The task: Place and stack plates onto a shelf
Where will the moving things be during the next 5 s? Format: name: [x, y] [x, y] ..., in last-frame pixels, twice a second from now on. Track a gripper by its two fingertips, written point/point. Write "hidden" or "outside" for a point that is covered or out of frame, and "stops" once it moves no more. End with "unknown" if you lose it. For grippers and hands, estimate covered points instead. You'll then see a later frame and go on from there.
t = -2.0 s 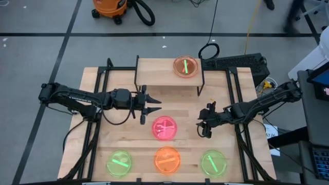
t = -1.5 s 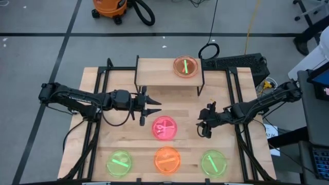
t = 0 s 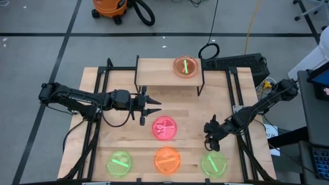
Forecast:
translucent green plate: [214, 163] [214, 163] [214, 163] [214, 163] [214, 163] [211, 162] [202, 151] [188, 134] [180, 92] [170, 77] [168, 71]
robot's left gripper: [162, 104]/[161, 109] [161, 103]/[161, 108] [161, 103]/[161, 108] [161, 103]/[162, 108] [161, 103]/[161, 108] [161, 103]/[161, 108] [161, 103]/[161, 108] [156, 94]/[157, 99] [151, 87]/[152, 92] [151, 82]/[152, 87] [151, 82]/[152, 87]
robot's right gripper: [204, 143]/[205, 139] [207, 146]/[207, 141] [209, 148]/[209, 144] [210, 152]/[210, 148] [210, 152]/[210, 148] [211, 150]/[211, 150] [203, 141]/[203, 141] [194, 120]/[194, 120] [190, 83]/[190, 83] [180, 67]/[180, 67] [175, 62]/[175, 62]

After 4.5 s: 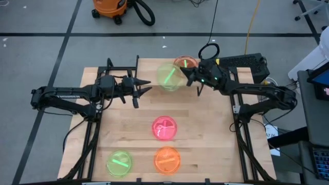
translucent green plate: [170, 77] [168, 71] [167, 65] [163, 63] [158, 66] [158, 66] [158, 68] [159, 72] stops
robot's left gripper: [151, 82]/[152, 87] [151, 82]/[152, 87] [148, 74]/[150, 79] [148, 74]/[150, 79] [148, 74]/[150, 79] [148, 74]/[150, 79] [148, 74]/[150, 79] [148, 75]/[150, 80] [149, 80]/[151, 85] [152, 91]/[153, 96] [159, 109]/[158, 114]
robot's right gripper: [180, 67]/[180, 67] [175, 62]/[175, 62] [177, 59]/[177, 59] [170, 54]/[170, 54] [166, 59]/[166, 59] [166, 59]/[166, 59] [166, 58]/[167, 58] [167, 54]/[168, 53] [173, 67]/[174, 65] [183, 81]/[184, 79] [184, 91]/[184, 89]

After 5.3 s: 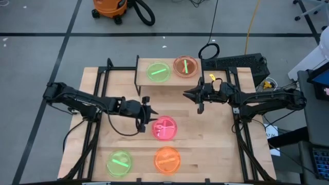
robot's left gripper: [158, 114]/[158, 119] [154, 125]/[153, 130] [151, 129]/[150, 133] [153, 131]/[152, 135] [154, 131]/[152, 135] [155, 134]/[153, 138] stops
robot's right gripper: [183, 94]/[184, 92] [183, 99]/[183, 97] [183, 100]/[183, 98] stops

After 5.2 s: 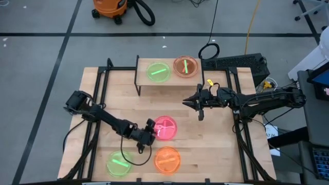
translucent pink plate: [164, 128] [166, 126] [164, 121] [160, 108] [159, 93] [160, 81] [159, 72] [159, 70] [158, 68] [156, 65] [156, 66]
robot's left gripper: [157, 133]/[155, 136] [157, 131]/[156, 133] [157, 131]/[157, 131] [153, 120]/[153, 120] [153, 103]/[153, 103] [154, 91]/[154, 91] [156, 84]/[156, 84] [154, 80]/[154, 80] [153, 77]/[153, 77] stops

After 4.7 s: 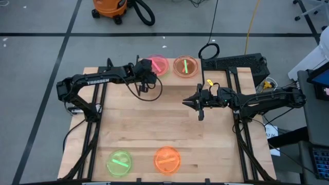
robot's left gripper: [153, 74]/[153, 76] [155, 75]/[154, 77] [153, 70]/[153, 73] [156, 61]/[156, 64] [157, 66]/[157, 69] [157, 62]/[157, 65] [155, 76]/[155, 80] [153, 114]/[151, 118] [152, 124]/[150, 127] [145, 116]/[145, 120] [145, 115]/[144, 119]
robot's right gripper: [183, 102]/[183, 100] [183, 102]/[183, 100] [183, 102]/[183, 100] [183, 102]/[183, 100] [183, 102]/[183, 100] [183, 102]/[183, 100] [183, 103]/[183, 101] [183, 104]/[183, 102] [181, 118]/[180, 116] [177, 131]/[176, 129] [172, 140]/[172, 138]

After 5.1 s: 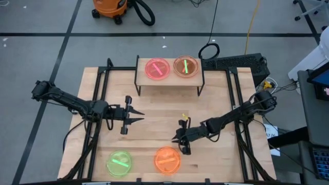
robot's right gripper: [172, 141]/[171, 139] [174, 146]/[174, 144] [176, 150]/[176, 148] [177, 150]/[177, 148] [177, 150]/[176, 148] [177, 153]/[177, 151] [176, 155]/[176, 151] [174, 151]/[174, 147] [175, 148]/[176, 144] [176, 149]/[177, 146] [178, 154]/[179, 150]

